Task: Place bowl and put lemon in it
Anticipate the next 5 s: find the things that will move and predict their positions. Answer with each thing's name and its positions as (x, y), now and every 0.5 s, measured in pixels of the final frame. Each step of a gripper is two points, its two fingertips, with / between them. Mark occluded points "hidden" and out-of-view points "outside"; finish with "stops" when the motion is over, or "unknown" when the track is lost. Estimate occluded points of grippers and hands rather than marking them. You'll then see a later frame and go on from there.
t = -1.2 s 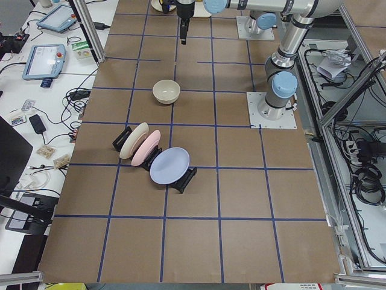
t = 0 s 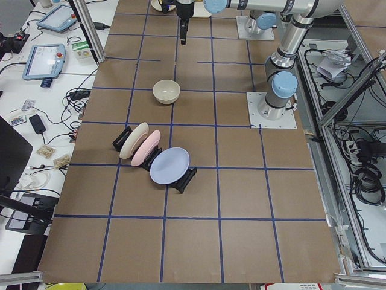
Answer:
cream bowl: (166, 92) (166, 92) (166, 92) (166, 92) (166, 92) (166, 92) (166, 88) (165, 85) (167, 73) (169, 64) (171, 60)
right gripper: (183, 45)/(183, 42) (177, 62)/(177, 58) (170, 79)/(170, 75) (163, 95)/(164, 91) (162, 103)/(163, 99) (163, 107)/(163, 103) (163, 102)/(163, 99) (162, 97)/(163, 95) (165, 85)/(165, 83) (168, 75)/(168, 73) (170, 71)/(170, 69)

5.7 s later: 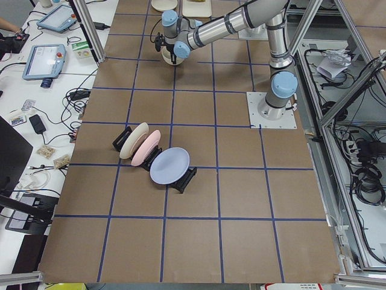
yellow lemon: hidden hidden (169, 14) (170, 26) (172, 38) (173, 46) (173, 50) (173, 53) (174, 55) stops
right gripper: (174, 65)/(174, 62) (177, 52)/(177, 50) (180, 41)/(180, 38) (181, 43)/(181, 40) stops
left gripper: outside outside (168, 17)/(168, 12) (170, 30)/(170, 24) (171, 42)/(171, 37) (172, 49)/(172, 44) (172, 53)/(172, 48) (172, 56)/(172, 51) (171, 53)/(171, 47) (171, 49)/(171, 43) outside

